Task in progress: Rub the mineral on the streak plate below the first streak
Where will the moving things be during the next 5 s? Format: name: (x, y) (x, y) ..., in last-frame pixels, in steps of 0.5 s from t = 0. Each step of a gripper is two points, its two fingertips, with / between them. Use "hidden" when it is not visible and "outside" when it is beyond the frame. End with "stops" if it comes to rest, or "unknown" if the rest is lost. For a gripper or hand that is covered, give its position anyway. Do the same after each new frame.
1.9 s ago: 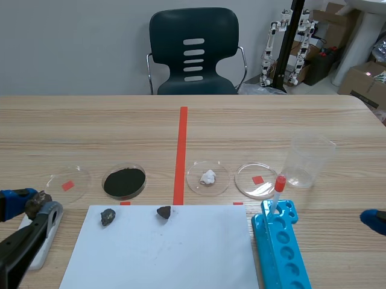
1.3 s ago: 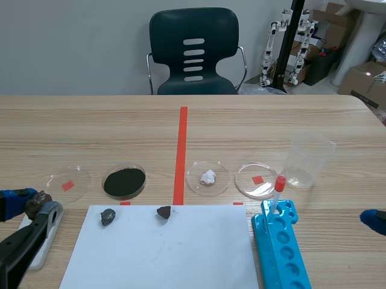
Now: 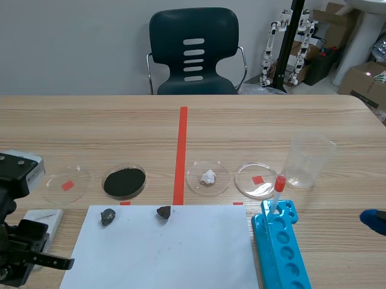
robot's left gripper: (32, 241)/(40, 242) (20, 238)/(29, 238) (24, 247)/(32, 247) (24, 247)/(31, 246) (25, 246)/(33, 246) (28, 246)/(35, 245) (35, 243)/(42, 242) (5, 246)/(13, 246) (33, 244)/(41, 243) (13, 246)/(21, 246) (29, 245)/(37, 245)

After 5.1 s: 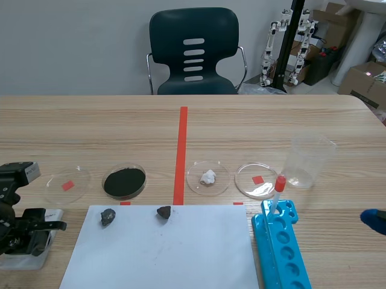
dark brown mineral: hidden hidden hidden hidden hidden hidden (65, 154) (76, 171) (94, 198) (105, 215) (105, 215)
robot's left gripper: (40, 244)/(47, 243) (21, 245)/(29, 244) (20, 247)/(27, 247) (40, 244)/(47, 243) (1, 246)/(10, 246) (12, 188)/(20, 189) (44, 142)/(52, 145) (88, 186)/(94, 192) (103, 210)/(110, 216) (106, 211)/(113, 217) (106, 211)/(113, 217)

